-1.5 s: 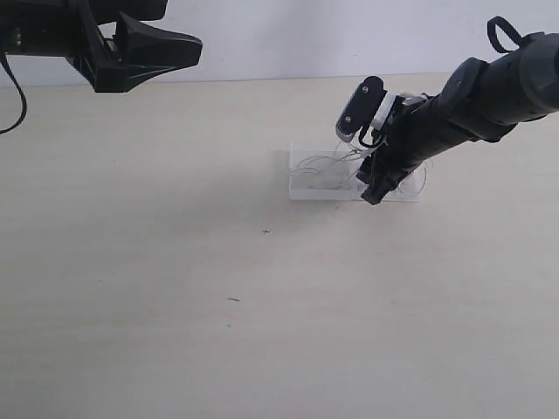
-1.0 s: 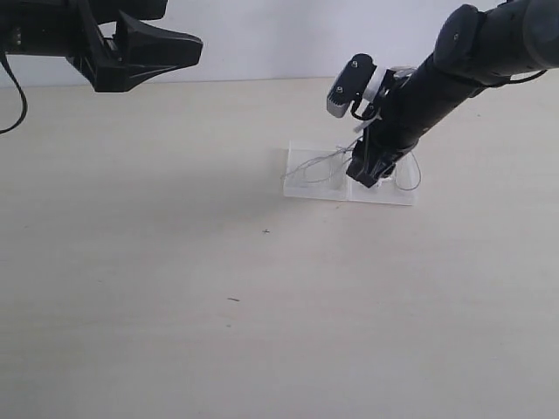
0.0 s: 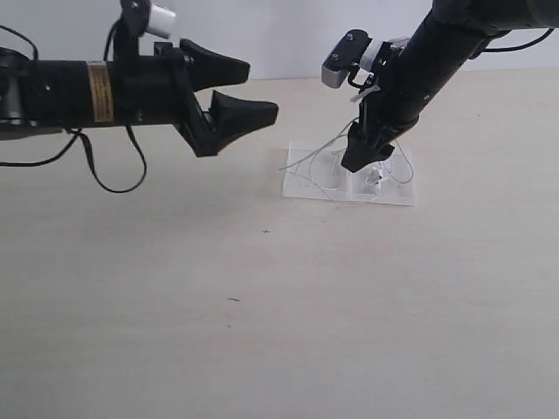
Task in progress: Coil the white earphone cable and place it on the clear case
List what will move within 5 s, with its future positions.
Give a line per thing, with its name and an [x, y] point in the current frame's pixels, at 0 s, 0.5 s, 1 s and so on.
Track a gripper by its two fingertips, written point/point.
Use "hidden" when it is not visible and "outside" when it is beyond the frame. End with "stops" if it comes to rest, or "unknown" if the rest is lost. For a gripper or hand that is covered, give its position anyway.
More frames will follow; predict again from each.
robot's left gripper: [249, 73]/[275, 113] [301, 91]/[325, 138] [292, 76]/[320, 118] [206, 41]/[206, 41] outside outside outside outside outside outside outside
robot's right gripper: [347, 169]/[365, 138] [348, 167]/[365, 136] [349, 145]/[368, 112] [373, 78]/[373, 78] [454, 78]/[454, 78] [521, 46]/[521, 46] outside outside outside outside outside

